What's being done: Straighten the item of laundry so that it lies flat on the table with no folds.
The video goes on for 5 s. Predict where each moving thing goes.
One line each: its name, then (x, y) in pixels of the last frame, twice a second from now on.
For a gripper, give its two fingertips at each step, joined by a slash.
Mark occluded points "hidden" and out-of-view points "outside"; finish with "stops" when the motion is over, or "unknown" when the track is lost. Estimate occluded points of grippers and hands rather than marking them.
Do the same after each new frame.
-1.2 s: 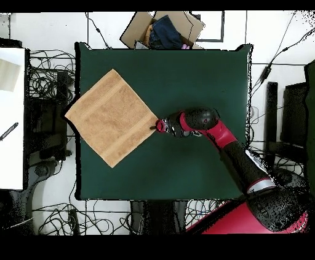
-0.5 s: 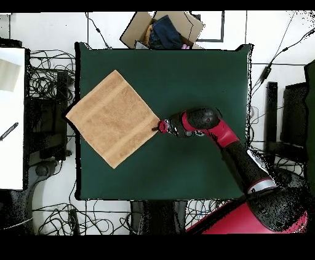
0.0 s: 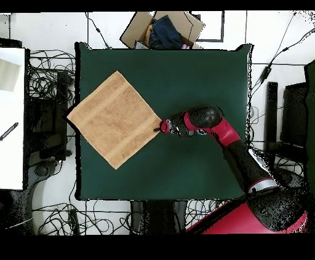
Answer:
tan square towel: (116, 120) (119, 121) (121, 122) (123, 123) (127, 123) (130, 123) (131, 123) (133, 123) (136, 123) (139, 123) (144, 123)
gripper: (156, 130)/(156, 130) (158, 129)/(158, 129) (160, 129)/(160, 129) (164, 129)/(164, 129) (168, 128)/(168, 128) (170, 127)/(170, 127) (172, 126)/(172, 126) (174, 125)/(174, 125) (177, 123)/(177, 123) (181, 120)/(181, 120) (184, 118)/(184, 118)

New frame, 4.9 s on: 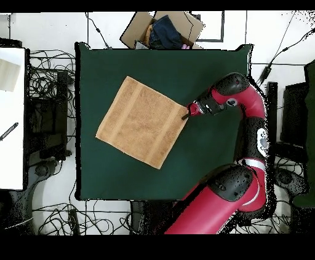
gripper: (184, 118)/(184, 118) (187, 117)/(187, 117) (189, 116)/(189, 116) (189, 116)/(189, 116) (188, 116)/(189, 115) (189, 115)/(194, 113) (189, 114)/(194, 112) (187, 110)/(193, 107) (177, 99)/(183, 96) (167, 96)/(173, 92) (165, 97)/(171, 93)

